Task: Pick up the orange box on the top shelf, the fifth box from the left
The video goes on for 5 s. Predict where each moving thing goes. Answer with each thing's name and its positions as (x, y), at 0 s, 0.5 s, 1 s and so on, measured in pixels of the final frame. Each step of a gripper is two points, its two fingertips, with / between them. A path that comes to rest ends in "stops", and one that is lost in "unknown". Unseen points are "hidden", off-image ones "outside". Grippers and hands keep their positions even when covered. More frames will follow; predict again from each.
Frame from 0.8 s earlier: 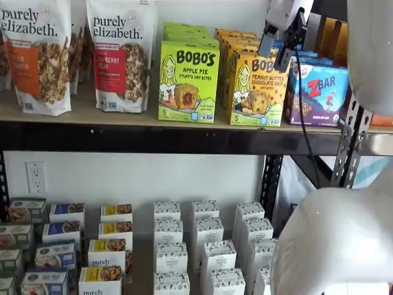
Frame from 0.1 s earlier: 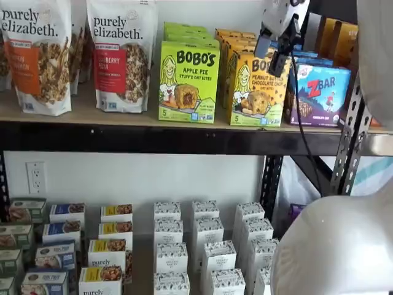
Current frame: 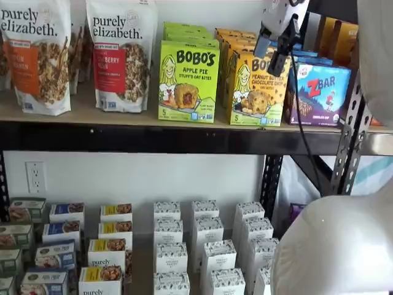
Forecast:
robot gripper: (259, 56)/(274, 74) (254, 48)/(267, 68) (251, 43)/(262, 62) (251, 44)/(262, 62) (251, 47)/(262, 65) (251, 51)/(262, 69) (251, 56)/(262, 74) (251, 59)/(262, 77) (251, 62)/(261, 80) (251, 64)/(260, 81) (251, 67)/(258, 83)

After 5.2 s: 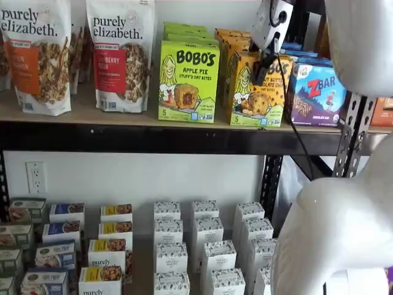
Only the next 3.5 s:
orange Bobo's peanut butter chocolate chip box: (259, 89) (260, 89) (260, 89) (260, 89) (261, 85) (263, 80) (267, 79) (273, 82)
robot gripper: (252, 68)/(257, 84) (252, 72)/(256, 84) (252, 72)/(255, 84) (252, 71)/(255, 83) (252, 66)/(255, 78) (255, 60)/(258, 72) (259, 60)/(263, 71) (265, 63)/(269, 74)

